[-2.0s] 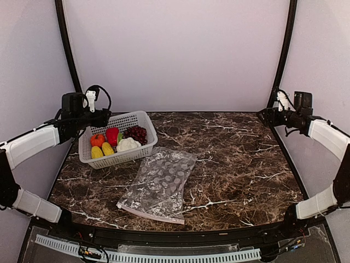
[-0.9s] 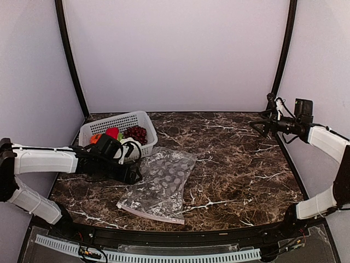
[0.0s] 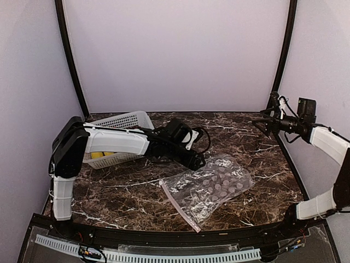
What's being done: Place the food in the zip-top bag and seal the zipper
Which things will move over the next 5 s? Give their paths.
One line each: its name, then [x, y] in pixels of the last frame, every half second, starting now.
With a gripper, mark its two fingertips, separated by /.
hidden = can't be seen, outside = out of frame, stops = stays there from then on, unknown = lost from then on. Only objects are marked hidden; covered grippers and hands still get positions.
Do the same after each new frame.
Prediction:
white plastic basket: [118, 139] [118, 139] [118, 139] [118, 139] [116, 140] [109, 143] [107, 155] [125, 163] [133, 160] stops
white cauliflower: hidden [128, 145] [128, 145] [128, 145] [127, 145] [122, 144] hidden [139, 159] [146, 158] stops
red bell pepper: hidden [112, 136] hidden hidden [111, 136] [102, 140] [98, 153] [115, 168] [122, 168] stops
small orange pumpkin: hidden [97, 140] [97, 140] [97, 140] [96, 141] [89, 148] [88, 166] [109, 183] [119, 183] stops
yellow corn cob: [97, 153] [97, 153] [97, 153] [97, 153] [96, 154] [94, 160] [102, 176] [134, 188] [144, 185] stops
yellow corn cob: [108, 150] [108, 150] [108, 150] [108, 150] hidden [103, 156] [109, 167] [134, 178] [143, 175] stops
bunch of dark red grapes: [136, 134] [136, 134] [136, 134] [136, 134] [134, 134] [125, 131] hidden hidden [130, 148] stops
robot's left gripper: [189, 156]/[205, 165] [131, 133]/[142, 144] [112, 143]/[120, 152] [112, 143]/[120, 152] [108, 147]/[117, 156] [114, 155]/[117, 158] [128, 162]/[130, 163] [156, 166]/[160, 165] [158, 142]/[170, 139] [138, 130]/[150, 132] [139, 119]/[156, 123]
robot's right gripper: [253, 122]/[261, 113] [253, 123]/[259, 114] [252, 124]/[258, 115] [252, 124]/[258, 115] [252, 124]/[258, 116] [252, 124]/[258, 116] [252, 125]/[258, 117] [252, 125]/[257, 117] [240, 137]/[244, 126] [234, 162]/[239, 155] [233, 161]/[233, 160]

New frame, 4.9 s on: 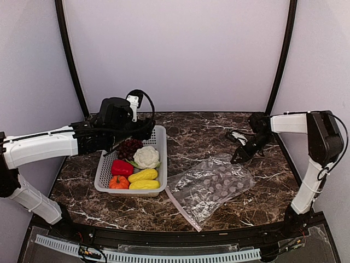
clear zip-top bag: [208, 189] [219, 173] [225, 164] [225, 164] [227, 163] [231, 162] [232, 162] [232, 162] [233, 161] [236, 158] [238, 154]
robot's left gripper: [137, 119]/[155, 123] [145, 123]/[161, 127] [137, 131]/[153, 132] [113, 127]/[130, 126] [102, 132]/[119, 129] [98, 133]/[114, 130] [101, 134]/[117, 131] [108, 136]/[124, 134] [100, 139]/[116, 137] stops
robot's right gripper: [232, 162]/[234, 161] [250, 135]/[255, 133] [215, 144]/[219, 137] [197, 184]/[200, 168] [198, 187]/[202, 174] [201, 181]/[203, 175] [211, 160]/[211, 160] [202, 173]/[210, 158] [204, 181]/[210, 167] [209, 175]/[211, 168] [216, 171]/[219, 164]

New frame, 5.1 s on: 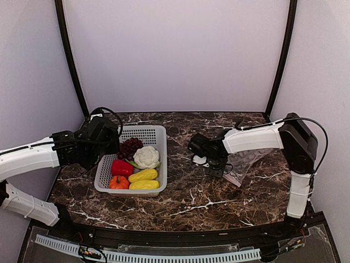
clear zip-top bag: [238, 154] [239, 149] [237, 138] [227, 116] [214, 121] [210, 121] [211, 123] [211, 122] [213, 120] [224, 108] [242, 90]
robot's left gripper: [100, 140]/[117, 137] [103, 142]/[120, 140] [103, 142]/[120, 140] [135, 136]/[152, 133] [177, 124]/[192, 118] [191, 127]/[199, 123] [200, 128]/[200, 128] [202, 126]/[203, 126] [197, 133]/[198, 133] [189, 126]/[202, 123] [134, 125]/[154, 125]
robot's right gripper: [217, 170]/[220, 164] [223, 169]/[225, 161] [232, 152]/[232, 152] [225, 113]/[225, 113] [207, 121]/[207, 121] [204, 122]/[204, 122] [208, 120]/[212, 117] [205, 123]/[210, 119] [221, 99]/[221, 99] [230, 98]/[231, 98] [246, 80]/[246, 80]

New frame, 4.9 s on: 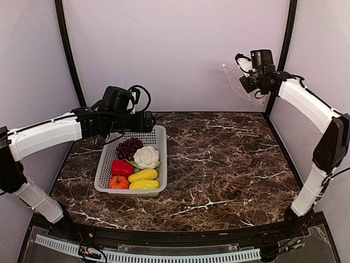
clear zip-top bag: [246, 85] [220, 130] [218, 130] [218, 130] [217, 131] [217, 131] [216, 129] [215, 127] [213, 124] [217, 124] [223, 120]
white cauliflower: [146, 158] [146, 158] [146, 158] [146, 157] [145, 148] [143, 140] [165, 127] [188, 113] [199, 112] [201, 114] [203, 122]
robot's left gripper: [137, 122]/[156, 122] [123, 145]/[144, 147] [133, 154]/[153, 156] [138, 155]/[157, 156] [140, 155]/[150, 156] [137, 138]/[146, 138] [157, 123]/[164, 125] [183, 114]/[187, 113] [198, 110]/[200, 108] [195, 116]/[198, 114] [193, 126]/[198, 123]
robot's right gripper: [247, 79]/[248, 79] [217, 129]/[218, 129] [214, 130]/[214, 130] [213, 131]/[214, 131] [213, 132]/[213, 132] [213, 132]/[213, 132] [212, 124]/[212, 124] [208, 123]/[208, 123] [206, 118]/[206, 118] [208, 115]/[208, 115] [210, 109]/[210, 109]

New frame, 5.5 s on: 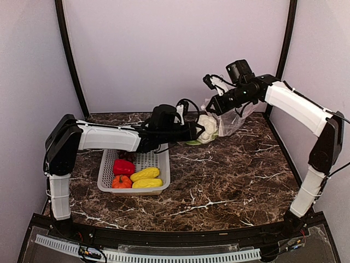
clear zip-top bag: [230, 116] [222, 120] [219, 121] [221, 123] [235, 121] [233, 118] [228, 113] [223, 107] [224, 117] [216, 123] [213, 121]
white cauliflower: [205, 130] [203, 131] [203, 128] [205, 129] [208, 127] [214, 127] [214, 131] [212, 132] [213, 157] [194, 168] [190, 166]
robot's left gripper: [198, 131]/[204, 130] [196, 131]/[202, 131] [195, 127]/[201, 127] [199, 128]/[204, 127] [201, 127]/[207, 127] [209, 126]/[215, 126] [206, 131]/[212, 131] [202, 122]/[212, 121] [201, 119]/[216, 115] [194, 117]/[208, 113] [196, 127]/[210, 126]
robot's right gripper: [207, 110]/[207, 110] [206, 118]/[206, 118] [205, 118]/[205, 118] [201, 122]/[201, 122] [214, 112]/[214, 112] [216, 112]/[217, 112] [211, 118]/[211, 118] [211, 118]/[211, 118] [220, 110]/[220, 110] [222, 110]/[222, 110] [220, 113]/[221, 113]

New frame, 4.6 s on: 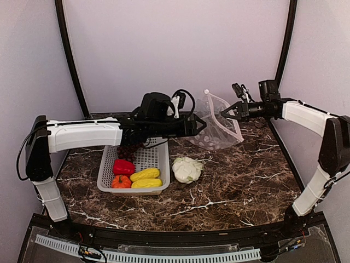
clear zip-top bag: [213, 124] [213, 120] [210, 117] [218, 116] [224, 116] [224, 118] [223, 120] [224, 121] [224, 121] [229, 120] [235, 119]
white cauliflower: [187, 170] [191, 165] [191, 165] [191, 165] [191, 165] hidden hidden hidden [209, 114] [214, 119] [216, 124]
robot's left gripper: [191, 128]/[206, 125] [196, 119]/[211, 116] [194, 118]/[200, 116] [188, 124]/[201, 123] [185, 131]/[195, 149] [194, 159]/[192, 180] [195, 157]/[194, 167] [210, 125]/[217, 134] [203, 116]/[208, 113] [212, 115]/[215, 111] [211, 126]/[215, 122]
robot's right gripper: [222, 114]/[222, 114] [217, 112]/[217, 112] [212, 109]/[212, 109] [225, 104]/[226, 104] [232, 104]/[232, 104] [232, 106]/[232, 106] [232, 109]/[232, 109] [235, 110]/[235, 110] [231, 111]/[231, 111] [229, 111]/[230, 111] [229, 108]/[229, 108]

